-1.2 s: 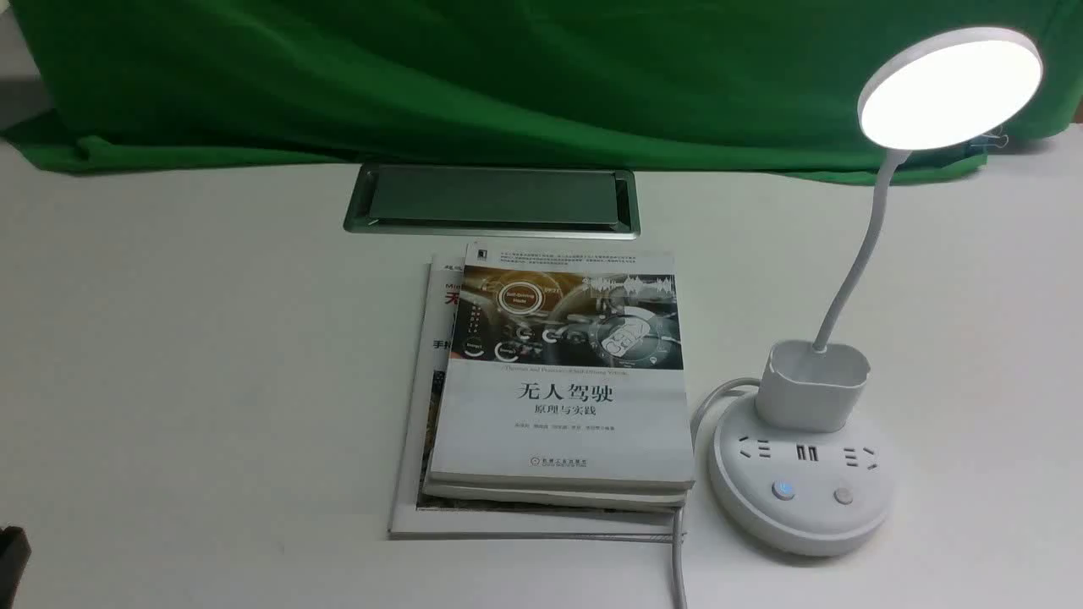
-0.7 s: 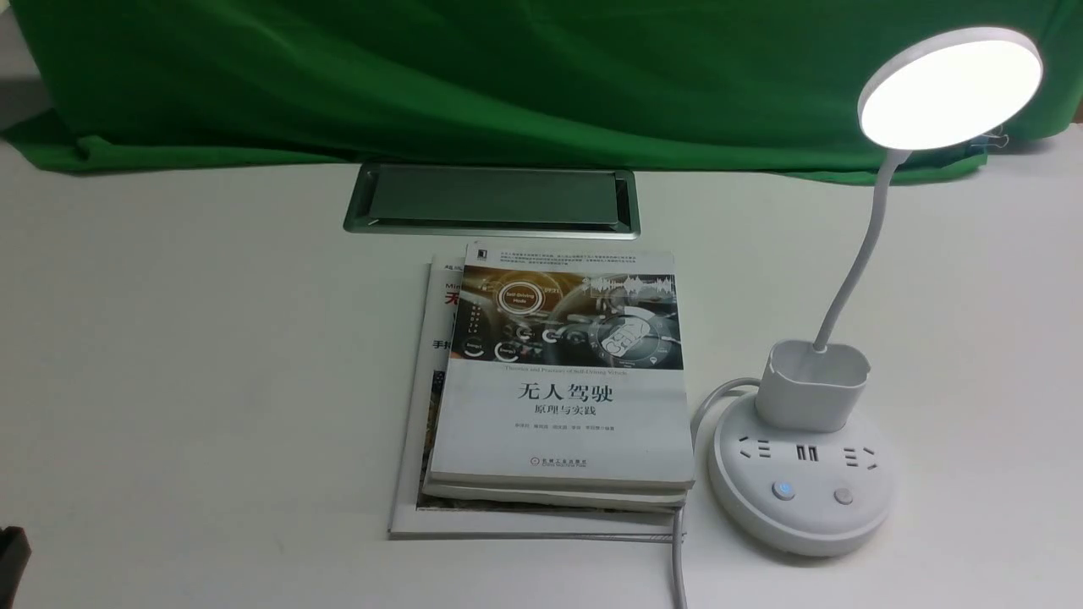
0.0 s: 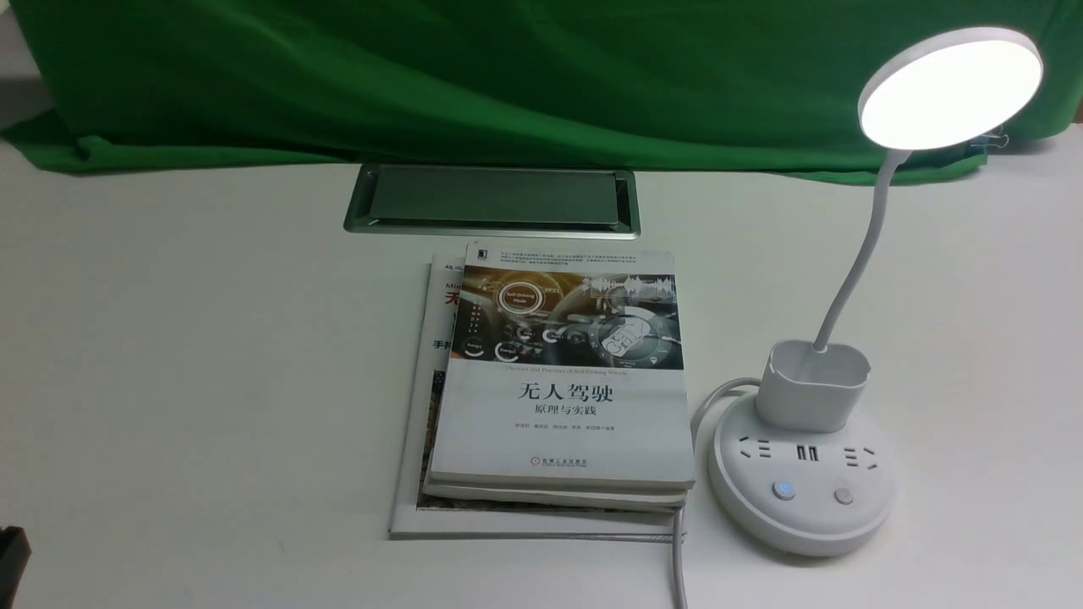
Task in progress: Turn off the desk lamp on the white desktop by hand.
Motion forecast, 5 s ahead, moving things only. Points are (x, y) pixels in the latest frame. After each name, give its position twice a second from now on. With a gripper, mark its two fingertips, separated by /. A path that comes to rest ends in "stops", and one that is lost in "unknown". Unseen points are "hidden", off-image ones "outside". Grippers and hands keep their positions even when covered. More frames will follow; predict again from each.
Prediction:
robot's right gripper: outside outside (969, 482)/(974, 482) (853, 485)/(858, 484) (838, 491)/(842, 491) (884, 456)/(889, 455) (866, 493)/(871, 492) (839, 491)/(843, 490) (848, 447)/(853, 446) (950, 474)/(955, 472) (1060, 430)/(1068, 428)

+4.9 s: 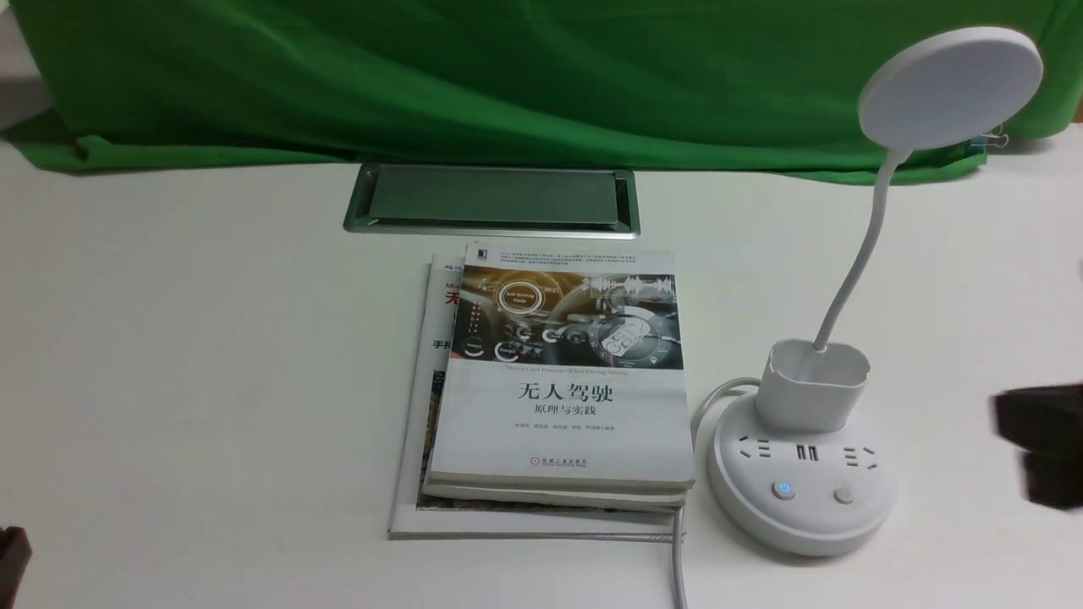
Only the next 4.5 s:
robot's right gripper: (1006, 408)/(1013, 406) outside outside stops

